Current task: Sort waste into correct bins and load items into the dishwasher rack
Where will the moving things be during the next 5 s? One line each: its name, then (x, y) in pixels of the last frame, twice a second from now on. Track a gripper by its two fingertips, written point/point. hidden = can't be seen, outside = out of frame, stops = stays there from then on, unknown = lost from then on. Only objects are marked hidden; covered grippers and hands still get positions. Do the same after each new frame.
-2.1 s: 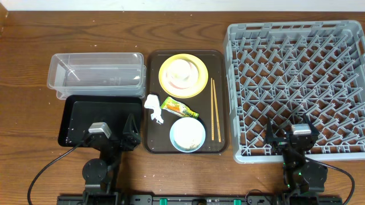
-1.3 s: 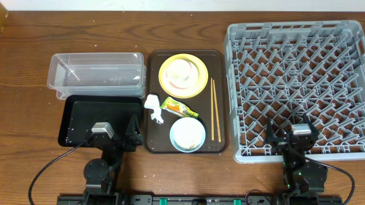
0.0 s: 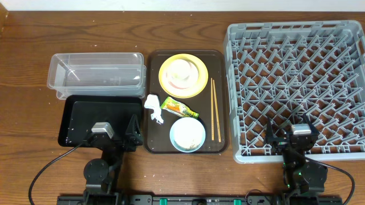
robot's left gripper: (109, 117)/(135, 117) (109, 117)/(135, 117) (109, 117)/(135, 117) (109, 117)/(135, 117) (122, 115)/(145, 120) (129, 115)/(151, 123) (123, 112)/(147, 109) (131, 110)/(154, 102) (138, 118)/(165, 110) (147, 109)/(173, 101) (155, 99)/(166, 95)

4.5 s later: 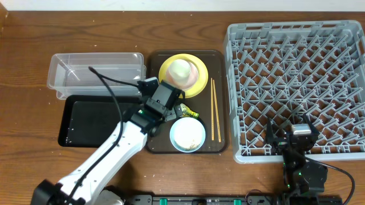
robot's left gripper: (147, 109)/(173, 101) (155, 99)/(166, 95) (152, 100)/(163, 97) (156, 98)/(164, 95) (154, 99)/(164, 96) (154, 100)/(163, 98) (153, 100)/(164, 97) (154, 100)/(164, 97) (157, 100)/(162, 99) (155, 81)/(156, 81) (119, 69)/(121, 68)

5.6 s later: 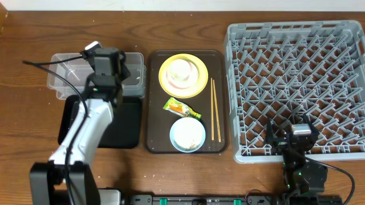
robot's left gripper: (108, 64)/(110, 63) (101, 67)/(113, 58) (119, 82)/(127, 77) (156, 102)/(166, 100) (169, 105)/(183, 103) (164, 107)/(177, 106) (155, 108)/(169, 106) (151, 99)/(165, 97) (155, 100)/(174, 105) (160, 105)/(178, 113) (161, 105)/(179, 114)

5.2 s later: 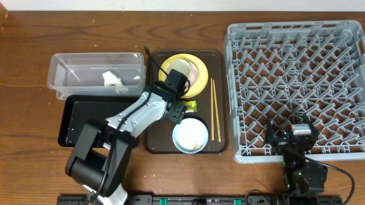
green and orange snack wrapper: (179, 108) (179, 108) (180, 108) (181, 109) (181, 109) (181, 110) (181, 110) (176, 110) (172, 101) (149, 76) (105, 61)
robot's left gripper: (161, 105)/(179, 114) (169, 108)/(177, 112) (167, 111)/(175, 115) (160, 112)/(173, 119) (165, 96)/(180, 104) (166, 102)/(180, 110) (167, 105)/(177, 111) (170, 109)/(170, 109) (158, 104)/(159, 104) (147, 79)/(148, 79) (106, 71)/(107, 70)

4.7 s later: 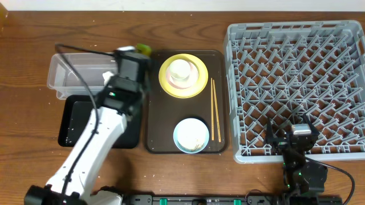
green and orange snack wrapper: (136, 63) (109, 63) (120, 68) (124, 71) stops
light blue bowl with rice: (191, 136) (191, 136) (191, 136) (191, 136) (191, 136) (191, 136) (191, 136) (189, 134) (181, 127) (176, 124) (174, 123)
robot's left gripper: (127, 72)/(127, 72) (107, 72)/(108, 71) (110, 74)/(122, 64) (161, 118)/(163, 118) (173, 126)/(183, 127) (173, 130)/(181, 131) (174, 130)/(180, 130) (174, 133)/(178, 134) (166, 126)/(167, 126) (150, 117)/(160, 119) (165, 115)/(174, 116)

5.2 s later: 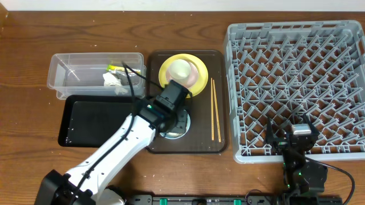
robot's left gripper: (177, 121)/(184, 123) (193, 131)/(200, 133) (191, 129)/(197, 131) (189, 127)/(195, 129) (192, 124)/(196, 125) (191, 126)/(195, 127) (192, 125)/(194, 126) (190, 122)/(197, 125) (192, 123)/(196, 125) (192, 126)/(193, 126) (189, 123)/(190, 123)

